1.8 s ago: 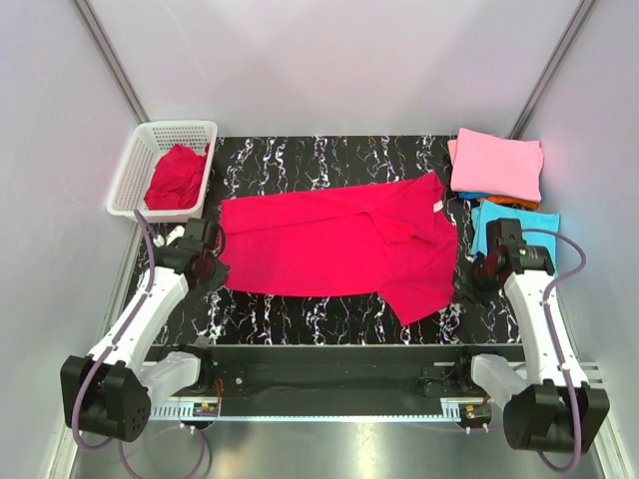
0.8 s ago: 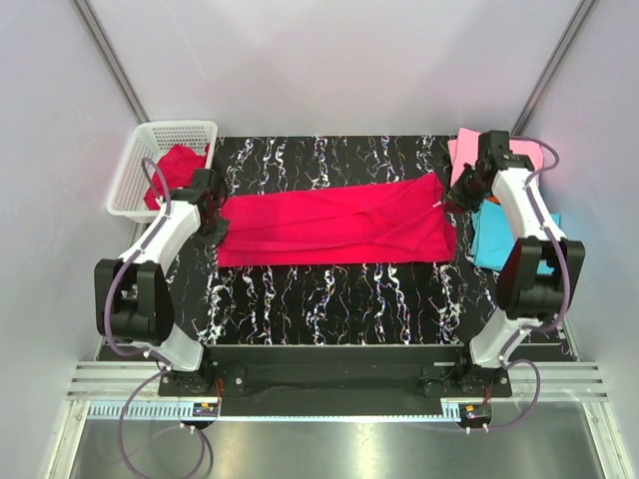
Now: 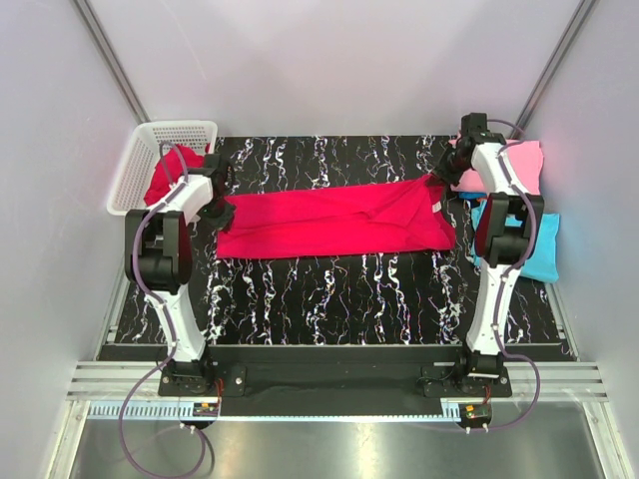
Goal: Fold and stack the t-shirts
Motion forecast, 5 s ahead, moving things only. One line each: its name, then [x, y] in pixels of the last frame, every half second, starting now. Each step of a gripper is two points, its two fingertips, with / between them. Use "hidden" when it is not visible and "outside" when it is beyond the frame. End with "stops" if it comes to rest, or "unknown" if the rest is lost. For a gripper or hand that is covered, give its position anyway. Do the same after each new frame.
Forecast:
robot's left gripper: [225, 230]/[225, 230] [219, 228]/[229, 216] [225, 229]/[237, 215] [226, 228]/[239, 215] [226, 229]/[239, 216] [225, 230]/[239, 218] [224, 231]/[239, 219] [224, 230]/[239, 218] [237, 225]/[253, 214] [232, 236]/[249, 227] [234, 254]/[253, 246]
robot's right gripper: [427, 185]/[427, 185] [415, 175]/[421, 180] [400, 213]/[406, 217] [399, 216]/[405, 219] [402, 221]/[407, 224] [399, 206]/[399, 206] [380, 195]/[380, 195] [363, 184]/[374, 191] [382, 194]/[397, 202] [396, 218]/[414, 224] [398, 200]/[418, 204]

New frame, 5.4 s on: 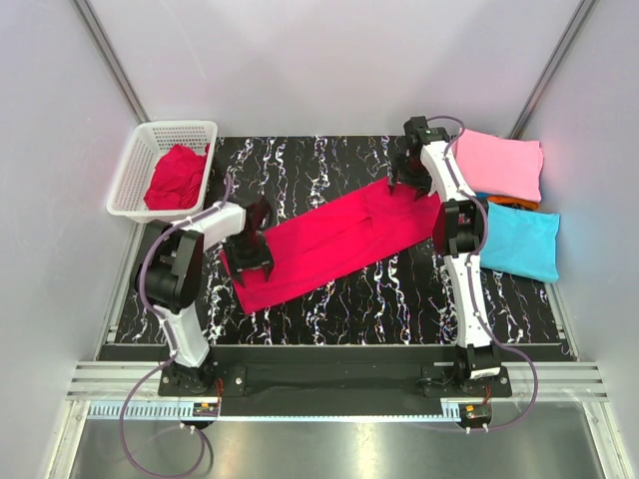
red t-shirt with white tag: [332, 241] [328, 254] [327, 256] [327, 255] [327, 254] [327, 254] [321, 253] [311, 253] [308, 250] [307, 246] [306, 240]
robot's left gripper: [245, 286]/[265, 279] [260, 314]/[282, 308] [315, 206]/[336, 201] [356, 212]/[368, 202] [361, 191]/[371, 181] [353, 208]/[367, 199] [341, 204]/[359, 197] [313, 201]/[333, 194] [281, 200]/[302, 192] [289, 185]/[309, 174] [275, 185]/[301, 174]
robot's right gripper: [392, 195]/[413, 200] [374, 184]/[394, 191] [375, 175]/[397, 180] [352, 249]/[371, 255] [318, 265]/[334, 271] [305, 280]/[321, 283] [314, 294]/[332, 297] [320, 290]/[342, 293] [328, 276]/[350, 279] [332, 266]/[355, 266] [341, 256]/[371, 256]

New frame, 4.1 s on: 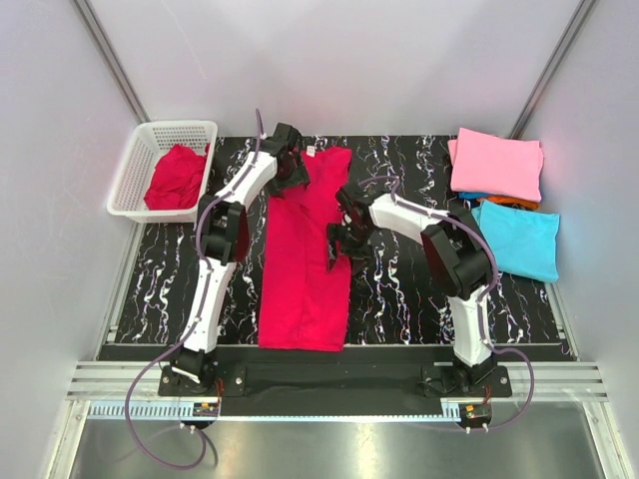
red t-shirt with white tag: [308, 249] [307, 244] [306, 239] [306, 234] [306, 234] [306, 234] [306, 234] [306, 234] [309, 240] stops
robot's left gripper: [282, 197]/[303, 189] [290, 183]/[310, 172] [260, 198]/[288, 187] [243, 274]/[272, 260] [240, 311]/[267, 294] [247, 319]/[272, 301] [251, 318]/[274, 301] [257, 319]/[267, 312] [265, 325]/[265, 325] [272, 344]/[272, 344] [280, 318]/[280, 318]
robot's right gripper: [330, 271]/[352, 273] [334, 264]/[359, 264] [347, 271]/[377, 272] [334, 298]/[350, 300] [320, 324]/[335, 325] [322, 326]/[337, 328] [329, 324]/[344, 326] [333, 324]/[333, 324] [347, 331]/[347, 331] [355, 344]/[355, 344] [357, 331]/[357, 331]

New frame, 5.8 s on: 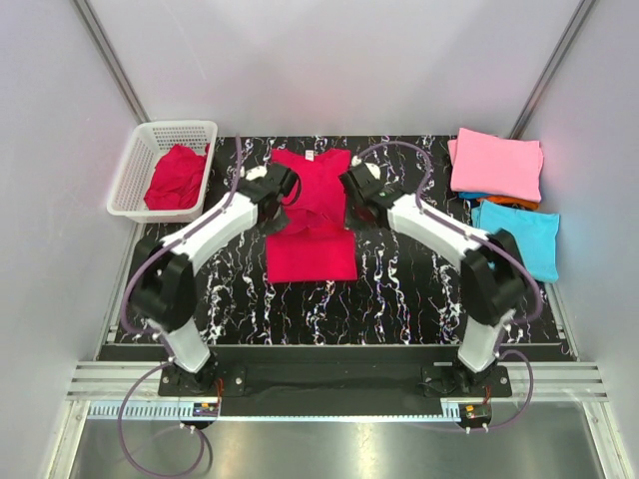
red t-shirt with white tag: [312, 217] [309, 206] stops
robot's left gripper: [274, 231]/[274, 231] [274, 210]/[277, 209] [259, 206]/[283, 197] [273, 209]/[275, 208] [276, 223]/[276, 223] [277, 211]/[277, 211] [271, 193]/[271, 193] [245, 237]/[266, 228] [249, 272]/[266, 259] [254, 260]/[267, 246] [261, 257]/[269, 247]
robot's right gripper: [351, 227]/[351, 227] [339, 202]/[354, 203] [343, 197]/[364, 199] [352, 214]/[353, 214] [340, 220]/[340, 220] [334, 216]/[334, 216] [336, 180]/[339, 180] [361, 231]/[384, 233] [346, 259]/[361, 264] [338, 257]/[350, 263] [339, 258]/[344, 260]

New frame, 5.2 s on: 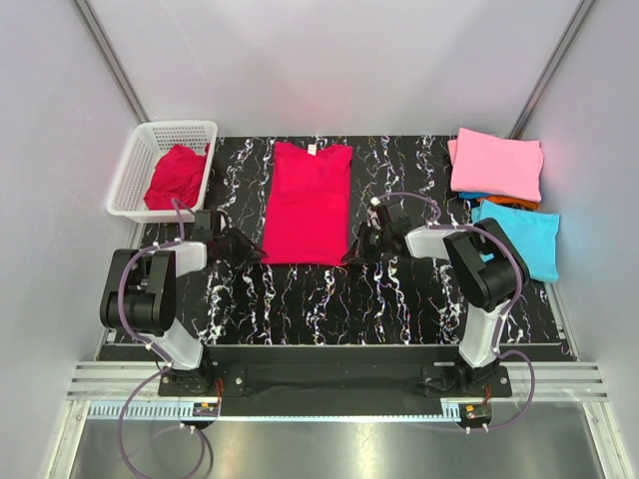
red t-shirt with white tag: [308, 205] [310, 226] [316, 252] [321, 255] [321, 242] [318, 234] [320, 227] stops
robot's left gripper: [264, 256]/[266, 254] [272, 284]/[272, 284] [271, 311]/[271, 311] [267, 295]/[267, 295] [260, 247]/[260, 247] [264, 203]/[264, 203] [274, 190]/[274, 190] [259, 189]/[277, 184] [277, 191]/[287, 188] [286, 203]/[294, 200] [285, 198]/[293, 195]
robot's right gripper: [343, 261]/[343, 261] [355, 279]/[355, 279] [352, 315]/[352, 315] [368, 307]/[368, 307] [361, 259]/[361, 259] [358, 216]/[358, 216] [359, 199]/[359, 199] [347, 185]/[366, 188] [348, 200]/[349, 200] [345, 191]/[346, 191] [359, 193]/[359, 193]

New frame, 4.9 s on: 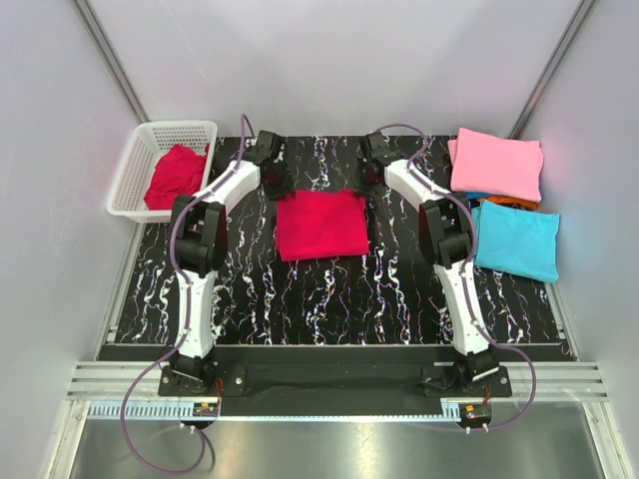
robot's left gripper: [286, 199]/[294, 196] [283, 204]/[291, 201] [280, 203]/[292, 199] [295, 228]/[308, 223] [284, 253]/[296, 248] [282, 256]/[294, 252] [271, 252]/[285, 249] [267, 244]/[281, 239] [264, 243]/[278, 239] [261, 243]/[276, 239] [255, 248]/[269, 243]
robot's right gripper: [356, 196]/[356, 196] [364, 183]/[364, 183] [350, 184]/[356, 185] [341, 225]/[346, 226] [348, 241]/[352, 241] [353, 240]/[356, 241] [369, 217]/[391, 222] [363, 219]/[378, 224] [356, 216]/[369, 224] [351, 218]/[361, 227] [344, 233]/[344, 233]

